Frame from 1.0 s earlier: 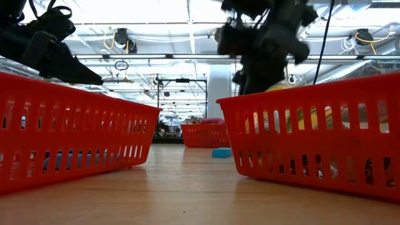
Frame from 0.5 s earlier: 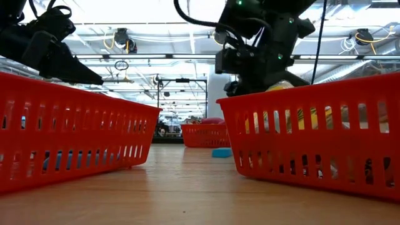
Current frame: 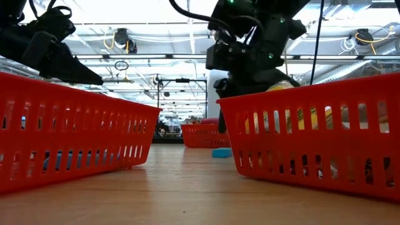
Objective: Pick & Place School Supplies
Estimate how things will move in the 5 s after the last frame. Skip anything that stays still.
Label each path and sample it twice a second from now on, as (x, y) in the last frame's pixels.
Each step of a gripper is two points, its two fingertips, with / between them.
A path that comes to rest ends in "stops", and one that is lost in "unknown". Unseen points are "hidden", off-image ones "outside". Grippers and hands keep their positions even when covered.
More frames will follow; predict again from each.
blue rectangular eraser: (223, 153) (226, 149) hidden hidden hidden hidden hidden hidden hidden (119, 56) (102, 83)
robot's right gripper: (234, 138)/(222, 133) (231, 163)/(218, 155) (237, 165)/(232, 162) (225, 134)/(225, 134) (246, 122)/(244, 121) (258, 143)/(251, 141) (261, 162)/(256, 159) (254, 155)/(253, 154) (224, 111)/(224, 111) (158, 60)/(158, 62) (102, 92)/(102, 95)

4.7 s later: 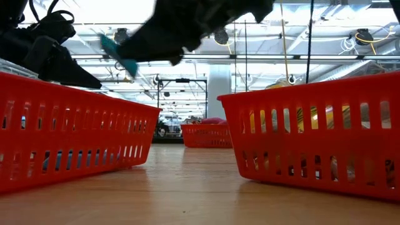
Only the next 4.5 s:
blue rectangular eraser: (119, 56) (91, 101) (61, 133) (50, 141) stops
robot's left gripper: (102, 85)/(101, 83) (101, 87)/(100, 85) (101, 88)/(100, 86) (101, 83)/(99, 81) (83, 51)/(54, 40) (50, 29)/(1, 7) (52, 44)/(10, 24) (64, 31)/(30, 13) (81, 32)/(58, 15) (85, 33)/(65, 18)
robot's right gripper: (123, 54)/(124, 57) (99, 98)/(100, 101) (93, 89)/(99, 103) outside outside outside/(341, 15) outside/(363, 51) (346, 61)/(323, 63) (316, 68)/(307, 68) (311, 84)/(304, 85)

